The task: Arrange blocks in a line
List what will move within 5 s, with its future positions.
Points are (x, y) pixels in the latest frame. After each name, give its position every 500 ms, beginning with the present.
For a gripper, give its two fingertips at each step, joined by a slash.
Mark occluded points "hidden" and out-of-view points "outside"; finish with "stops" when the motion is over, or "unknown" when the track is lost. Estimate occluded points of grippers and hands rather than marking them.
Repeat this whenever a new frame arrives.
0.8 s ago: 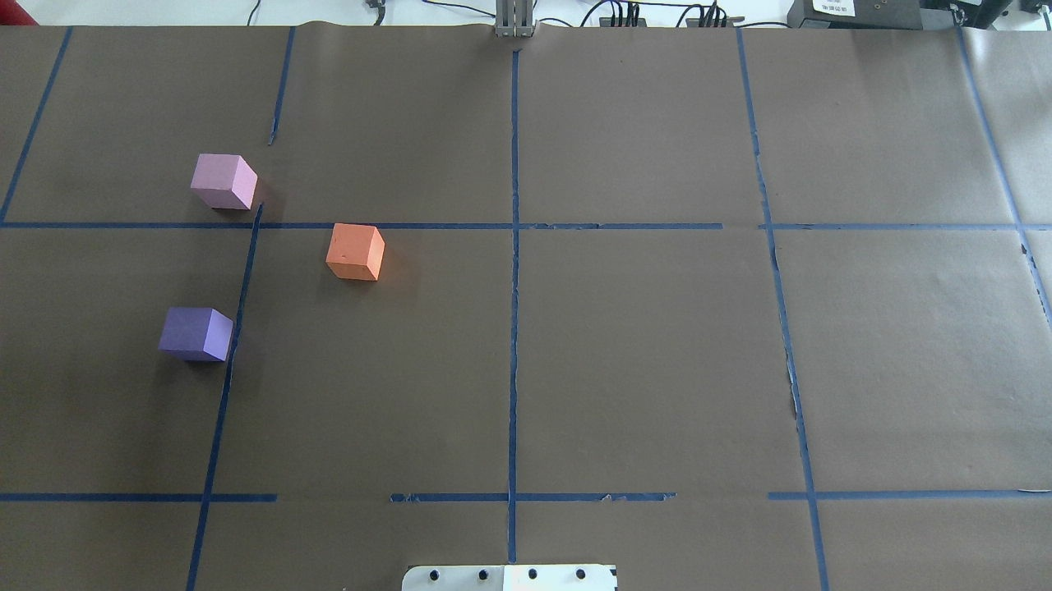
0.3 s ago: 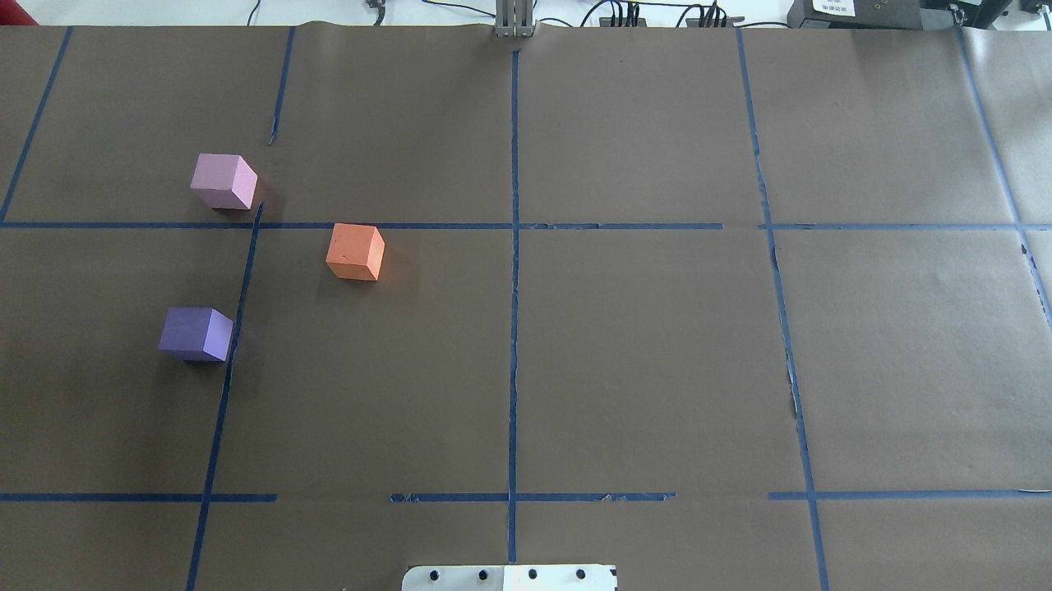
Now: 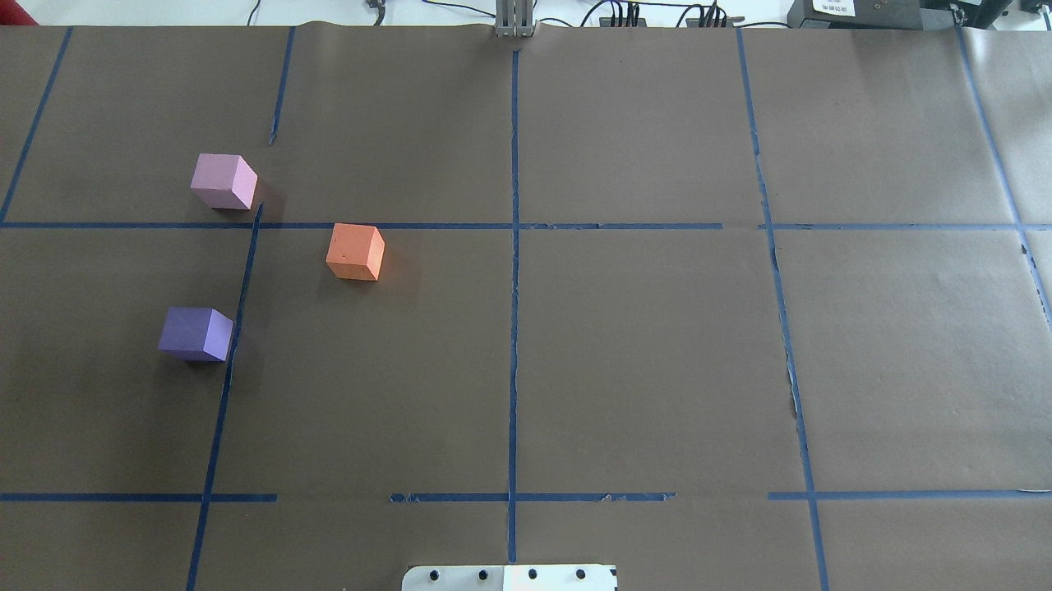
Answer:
orange block: (355, 251) (355, 251) (355, 251) (355, 251) (355, 251) (327, 242) (296, 232) (268, 230) (244, 239) (220, 247) (214, 250)
robot's left gripper: outside outside (109, 136)/(166, 144) (274, 198)/(333, 200) (315, 233)/(372, 233) (326, 258)/(380, 258) (324, 247)/(358, 246) (222, 236)/(257, 236) (204, 247)/(239, 247) (176, 250)/(233, 251) (58, 194)/(122, 202)

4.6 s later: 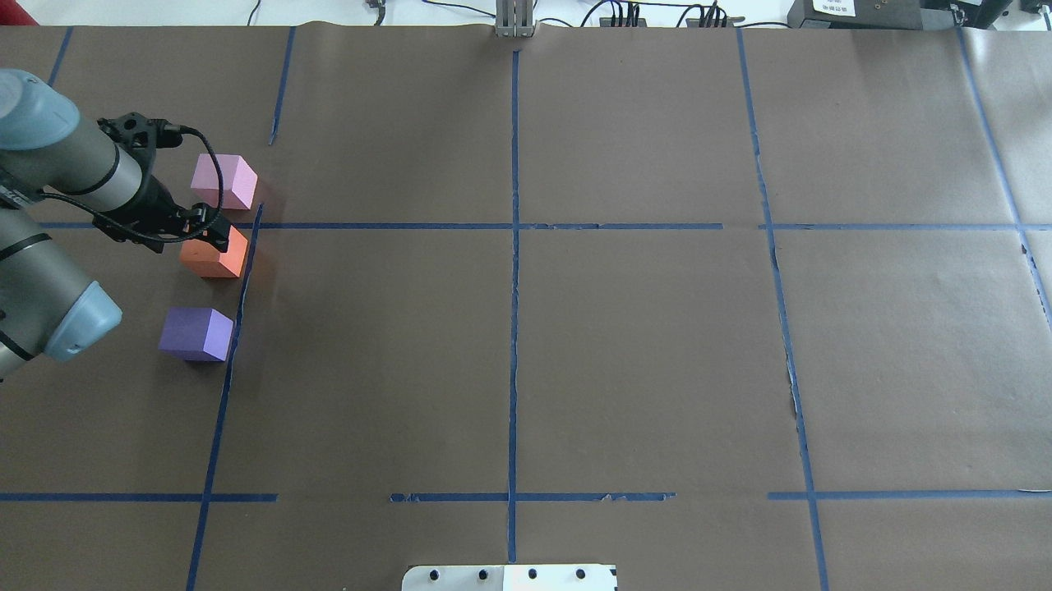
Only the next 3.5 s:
robot's left gripper: (161, 245)/(221, 246) outside/(58, 181) outside outside stops

